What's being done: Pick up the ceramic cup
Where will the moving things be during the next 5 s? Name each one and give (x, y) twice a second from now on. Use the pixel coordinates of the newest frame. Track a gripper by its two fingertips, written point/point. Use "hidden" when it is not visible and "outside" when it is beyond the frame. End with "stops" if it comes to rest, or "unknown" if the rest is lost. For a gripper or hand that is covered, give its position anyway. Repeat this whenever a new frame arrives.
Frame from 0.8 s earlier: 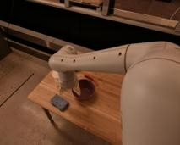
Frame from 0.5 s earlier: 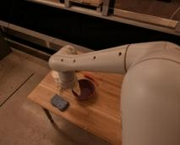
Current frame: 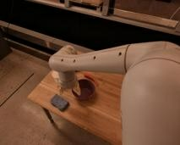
robot's right gripper: (62, 95)/(80, 93) (62, 95)/(80, 93) (62, 95)/(80, 93) (56, 83)/(73, 84) (58, 75)/(75, 79) (62, 72)/(78, 74) (59, 71)/(75, 73) (58, 73)/(73, 75) (58, 78)/(72, 79) (64, 78)/(67, 78) (66, 75)/(67, 75)

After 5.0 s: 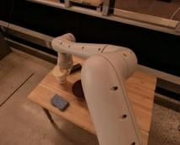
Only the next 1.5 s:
white ceramic cup: (60, 75) (60, 69) (59, 68) (57, 67)
robot's right gripper: (66, 75)/(67, 75) (66, 70)/(68, 71) (65, 69)/(66, 69) (63, 70)/(65, 70)

